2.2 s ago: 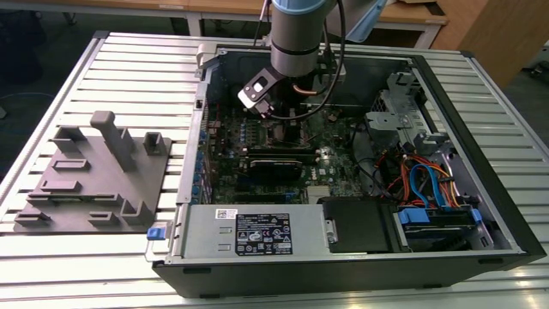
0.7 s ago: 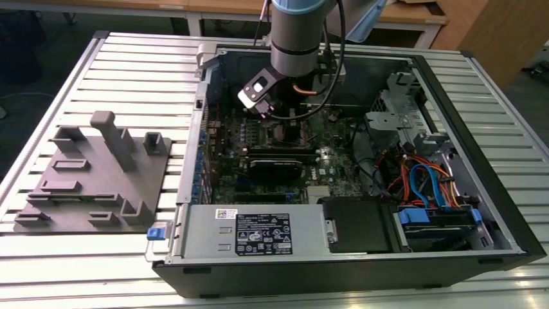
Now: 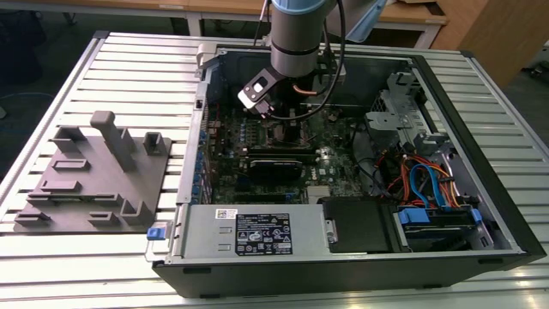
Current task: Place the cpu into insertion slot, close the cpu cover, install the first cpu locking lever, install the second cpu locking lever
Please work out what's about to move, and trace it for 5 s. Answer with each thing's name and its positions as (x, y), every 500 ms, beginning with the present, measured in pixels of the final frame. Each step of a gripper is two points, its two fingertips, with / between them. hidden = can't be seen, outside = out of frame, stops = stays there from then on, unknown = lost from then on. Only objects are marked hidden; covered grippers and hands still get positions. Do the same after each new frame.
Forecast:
gripper: (286, 148)/(285, 130) (286, 148)/(285, 129) (287, 147)/(285, 128) (287, 144)/(285, 126) (288, 142)/(285, 123) (287, 139)/(286, 127) (287, 137)/(286, 130) (286, 134)/(286, 133) stops

